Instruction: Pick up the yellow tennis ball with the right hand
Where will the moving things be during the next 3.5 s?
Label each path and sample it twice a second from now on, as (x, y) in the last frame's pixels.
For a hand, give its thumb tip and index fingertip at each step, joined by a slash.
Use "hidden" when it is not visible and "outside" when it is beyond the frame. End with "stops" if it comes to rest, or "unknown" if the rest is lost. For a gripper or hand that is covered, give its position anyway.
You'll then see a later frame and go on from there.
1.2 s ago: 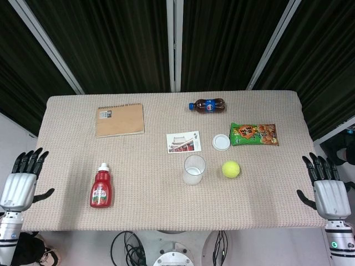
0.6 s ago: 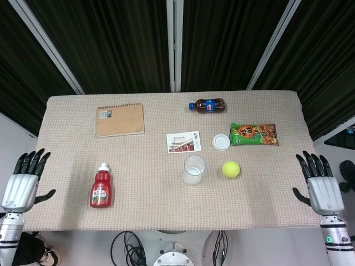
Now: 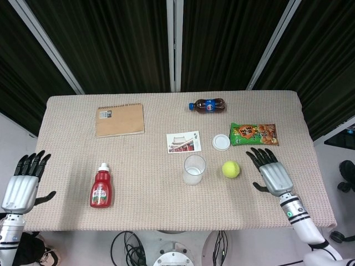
yellow tennis ball: (231, 169) (231, 169) (232, 168) (224, 157) (204, 163) (198, 167) (196, 171) (194, 174)
left hand: (55, 192)/(50, 155) (54, 192)/(49, 155) (54, 194)/(49, 156) (54, 194)/(49, 156) (51, 194)/(45, 156) (50, 194)/(43, 156) stops
right hand: (254, 183)/(247, 152) (237, 180)/(228, 152) (235, 177)/(229, 159) (228, 167)/(221, 146) (210, 172)/(200, 152) (231, 175)/(224, 152) (262, 176)/(261, 148) (294, 178)/(298, 145)

